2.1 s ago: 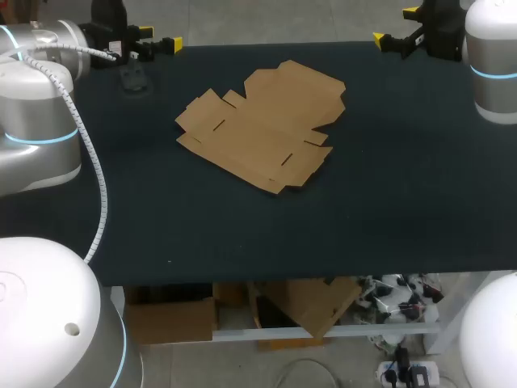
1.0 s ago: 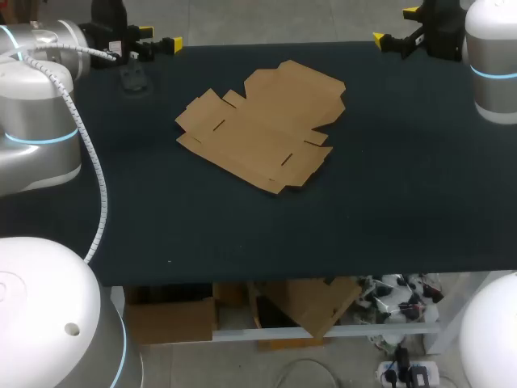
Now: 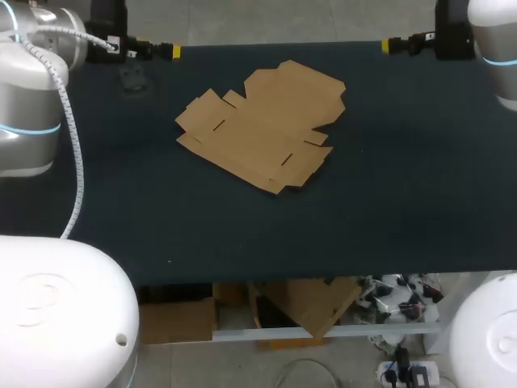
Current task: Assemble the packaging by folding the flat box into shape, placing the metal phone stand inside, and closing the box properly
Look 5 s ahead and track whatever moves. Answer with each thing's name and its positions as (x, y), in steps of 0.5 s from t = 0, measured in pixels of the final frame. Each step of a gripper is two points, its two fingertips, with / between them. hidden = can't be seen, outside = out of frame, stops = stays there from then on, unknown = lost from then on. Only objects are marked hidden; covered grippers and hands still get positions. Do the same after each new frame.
left gripper: (180, 52)/(149, 45) (181, 68)/(150, 66) (183, 79)/(153, 79) (185, 81)/(156, 81) (185, 81)/(156, 81) (183, 82)/(156, 82) (181, 86)/(154, 87) (179, 90)/(152, 91) (176, 99)/(149, 101) (174, 108)/(146, 112) (170, 110)/(143, 114)
right gripper: (381, 46)/(412, 42) (386, 67)/(415, 71) (385, 77)/(414, 85) (387, 80)/(416, 90) (381, 89)/(410, 104) (371, 100)/(400, 123) (368, 112)/(395, 137) (366, 116)/(393, 143) (347, 133)/(373, 160) (328, 149)/(353, 178) (320, 150)/(336, 178)

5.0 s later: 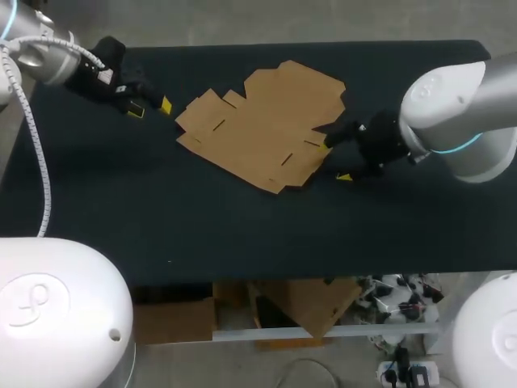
brown cardboard box: (263, 127) (263, 127) (263, 127) (262, 129) (268, 141) (275, 148) stops
left gripper: (170, 110)/(143, 114) (168, 112)/(141, 116) (168, 112)/(141, 116) (168, 113)/(141, 117) (171, 114)/(144, 118) (174, 116)/(146, 120) (174, 117)/(146, 121) (175, 119)/(147, 124) (177, 119)/(148, 125) (178, 121)/(147, 128) (178, 124)/(146, 134)
right gripper: (320, 150)/(336, 178) (313, 154)/(325, 173) (313, 157)/(321, 168) (313, 160)/(315, 162) (326, 164)/(329, 167) (340, 167)/(343, 169) (343, 160)/(356, 171) (344, 158)/(369, 182) (359, 156)/(384, 180) (360, 156)/(385, 181) (354, 158)/(380, 184)

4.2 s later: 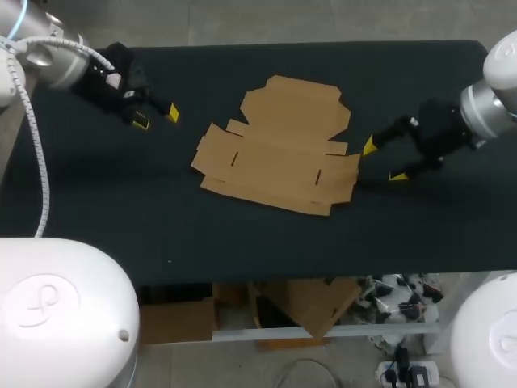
brown cardboard box: (279, 148) (279, 148) (279, 148) (279, 148) (279, 148) (279, 148) (282, 155) (284, 163) (284, 169) (284, 172) (283, 174)
left gripper: (178, 119)/(148, 125) (178, 122)/(147, 130) (178, 126)/(146, 136) (179, 129)/(145, 140) stops
right gripper: (363, 154)/(389, 179) (358, 156)/(383, 182) (352, 158)/(378, 185) (348, 161)/(371, 186) (346, 167)/(360, 180) (345, 172)/(348, 175) (353, 175)/(356, 178) (356, 177)/(359, 180) (356, 179)/(359, 182) (357, 182)/(360, 184) (356, 184)/(359, 186)

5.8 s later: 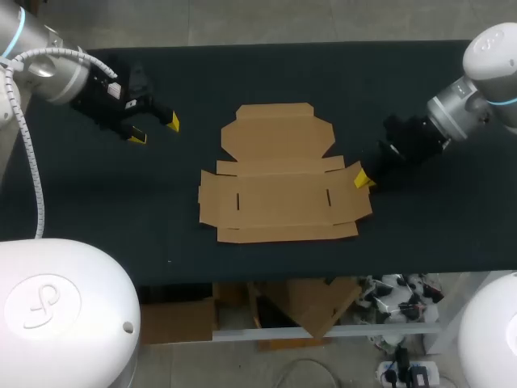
left gripper: (179, 129)/(145, 140) (179, 129)/(145, 140) (179, 129)/(145, 140) (175, 131)/(149, 141) (171, 135)/(155, 142) (170, 141)/(161, 146) (170, 147)/(166, 150) (170, 149)/(167, 151) (170, 149)/(167, 151) (172, 149)/(169, 151) (177, 149)/(175, 152)
right gripper: (355, 186)/(358, 188) (360, 176)/(374, 187) (376, 154)/(399, 172) (386, 139)/(407, 154) (389, 133)/(401, 142) (385, 137)/(393, 143) (380, 141)/(384, 144) (377, 141)/(380, 144) (377, 141)/(380, 144) (375, 142)/(378, 144) (370, 143)/(372, 146)

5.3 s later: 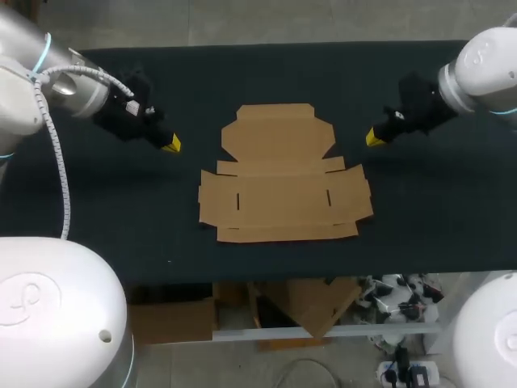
left gripper: (180, 150)/(178, 152) (191, 155)/(188, 157) (196, 160)/(194, 162) (200, 164)/(198, 167) (202, 167)/(199, 169) (204, 169)/(201, 171) (207, 169)/(205, 171) (210, 170)/(207, 173) (213, 171)/(210, 173) stops
right gripper: (367, 144)/(369, 146) (358, 151)/(361, 153) (353, 154)/(355, 156) (350, 156)/(353, 159) (348, 160)/(351, 162) (346, 162)/(349, 165) (345, 163)/(347, 166) stops

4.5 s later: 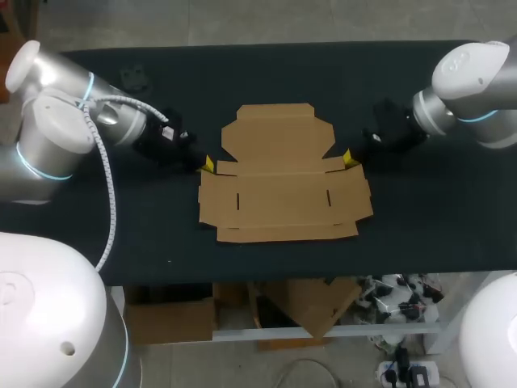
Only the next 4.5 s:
left gripper: (214, 171)/(212, 173) (217, 171)/(214, 173) (217, 170)/(215, 172) (219, 170)/(217, 172) (221, 170)/(218, 172) (222, 170)/(219, 172) (223, 170)/(220, 173) (224, 171)/(221, 173) (226, 170)/(224, 172) (228, 168)/(225, 171)
right gripper: (343, 163)/(346, 166) (342, 163)/(344, 166) (342, 163)/(344, 166) (340, 163)/(342, 166) (338, 163)/(341, 165) (336, 163)/(339, 165) (335, 162)/(337, 165) (333, 162)/(335, 164) stops

